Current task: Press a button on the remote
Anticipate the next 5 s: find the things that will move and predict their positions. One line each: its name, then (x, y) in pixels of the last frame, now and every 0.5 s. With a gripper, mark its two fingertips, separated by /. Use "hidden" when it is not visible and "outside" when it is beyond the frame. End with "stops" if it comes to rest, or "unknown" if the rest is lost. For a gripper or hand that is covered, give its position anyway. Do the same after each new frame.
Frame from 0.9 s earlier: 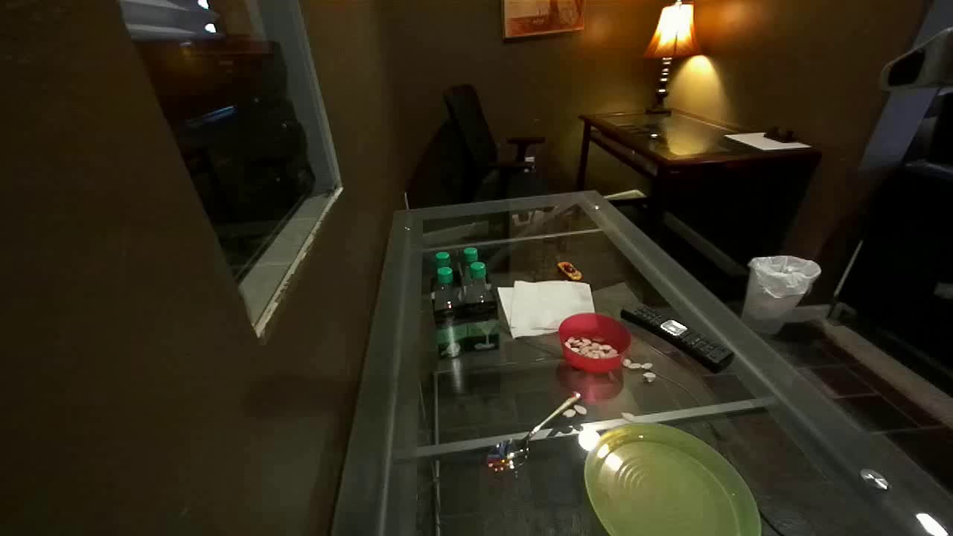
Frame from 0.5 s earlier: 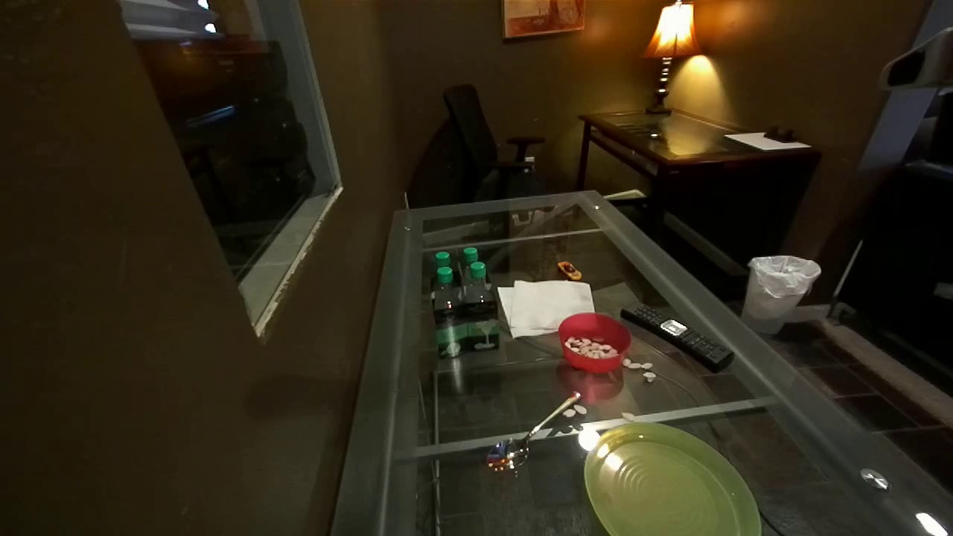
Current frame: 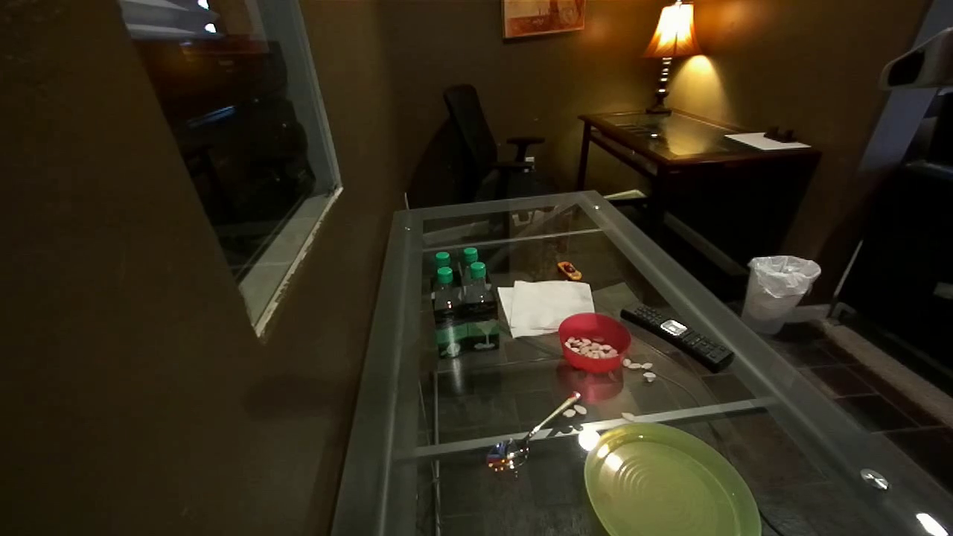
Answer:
gripper: (949, 291)/(937, 321) (949, 291)/(937, 321) (926, 284)/(913, 310) (868, 296)/(855, 304) (801, 314)/(801, 314) (758, 333)/(758, 333) (753, 339)/(753, 339) (748, 348)/(748, 348) (742, 358)/(741, 358) (734, 358)/(734, 358) (723, 358)/(723, 358)

